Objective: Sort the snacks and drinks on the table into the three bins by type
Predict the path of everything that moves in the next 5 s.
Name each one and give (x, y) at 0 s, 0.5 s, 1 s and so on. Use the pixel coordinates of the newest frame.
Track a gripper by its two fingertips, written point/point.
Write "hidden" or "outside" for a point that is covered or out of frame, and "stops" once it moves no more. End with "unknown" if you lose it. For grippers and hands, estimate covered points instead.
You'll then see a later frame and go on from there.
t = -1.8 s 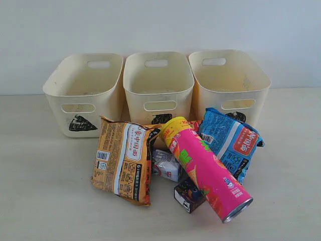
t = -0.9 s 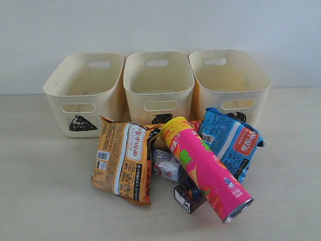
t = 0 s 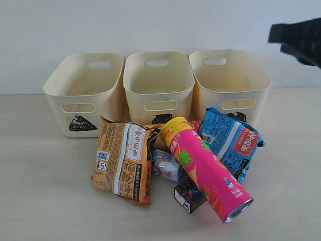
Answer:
pink chips can: (206, 169) (206, 169) (206, 169) (206, 169) (206, 169) (206, 170) (207, 172) (202, 135) (171, 74) (119, 34) (79, 35)
robot's right gripper: (283, 47)/(285, 48) (241, 115)/(242, 114) (224, 145)/(226, 145) (203, 151)/(237, 138) (194, 149)/(229, 137) (182, 165)/(215, 151) (178, 168)/(202, 155) (177, 132)/(203, 120) (155, 64)/(185, 61) (85, 2)/(120, 3) (58, 10)/(89, 11)

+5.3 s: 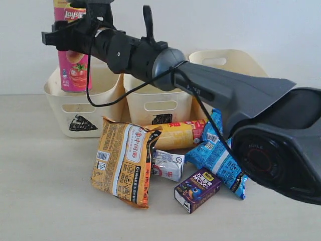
pink chips can: (73, 43) (91, 78) (94, 90) stops
orange noodle bag: (124, 162) (124, 162) (124, 162) (124, 162) (124, 162) (124, 162) (124, 162) (124, 162) (124, 162) (123, 159) (120, 150)
robot's right gripper: (59, 30)/(86, 29) (67, 44)/(102, 44) (88, 42)/(90, 41) (115, 46)/(115, 46) (135, 73)/(135, 73) (161, 140)/(161, 140) (146, 154)/(146, 154) (140, 174)/(166, 178) (123, 174)/(150, 177) (116, 168)/(142, 173) (120, 169)/(133, 172)

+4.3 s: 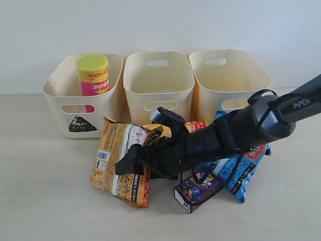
orange noodle bag: (124, 162) (121, 154) (118, 145) (141, 118) (182, 79) (228, 42) (253, 23) (243, 22) (233, 36) (226, 75) (238, 86)
robot's right gripper: (117, 169)/(144, 173) (121, 169)/(137, 172) (116, 161)/(128, 164) (106, 132)/(118, 132) (151, 90)/(164, 89) (223, 50)/(236, 53) (251, 15)/(266, 19) (236, 15)/(249, 18) (227, 32)/(239, 34) (217, 46)/(237, 49) (214, 34)/(237, 36)

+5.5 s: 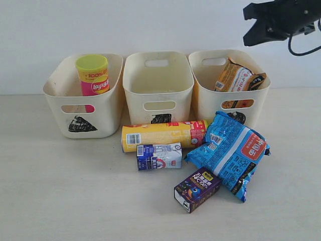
blue noodle bag: (230, 154) (230, 154) (230, 154) (230, 154) (230, 154) (230, 154) (230, 154) (227, 154) (237, 142) (261, 65) (273, 13)
purple juice carton: (198, 190) (198, 190) (198, 190) (198, 190) (198, 190) (198, 190) (198, 190) (195, 191) (189, 198) stops
yellow chips can: (165, 136) (165, 136) (165, 136) (165, 136) (165, 136) (165, 136) (165, 136) (163, 136) (159, 137) stops
robot's right gripper: (247, 42)/(247, 42) (259, 88)/(259, 88) (256, 142)/(256, 142) (253, 163)/(263, 177) (245, 152)/(267, 177) (239, 155)/(258, 180) (216, 153)/(238, 172) (220, 156)/(228, 161) (230, 142)/(236, 148) (254, 65)/(260, 72) (269, 2)/(281, 7)

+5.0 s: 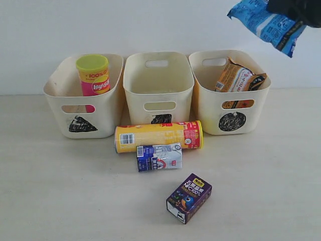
blue noodle bag: (273, 13) (249, 28) (226, 64) (217, 84) stops
robot's right gripper: (269, 2)/(281, 7) (237, 24)/(249, 26) (224, 53)/(242, 57) (232, 28)/(243, 31) (227, 70)/(227, 70) (251, 104)/(251, 104) (285, 130)/(285, 130) outside outside outside outside

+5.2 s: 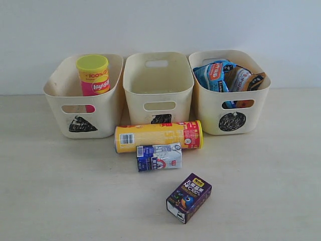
robot's left gripper: outside outside outside outside outside outside outside outside (68, 123)/(69, 124) (162, 175)/(173, 190) (175, 168)/(208, 186)

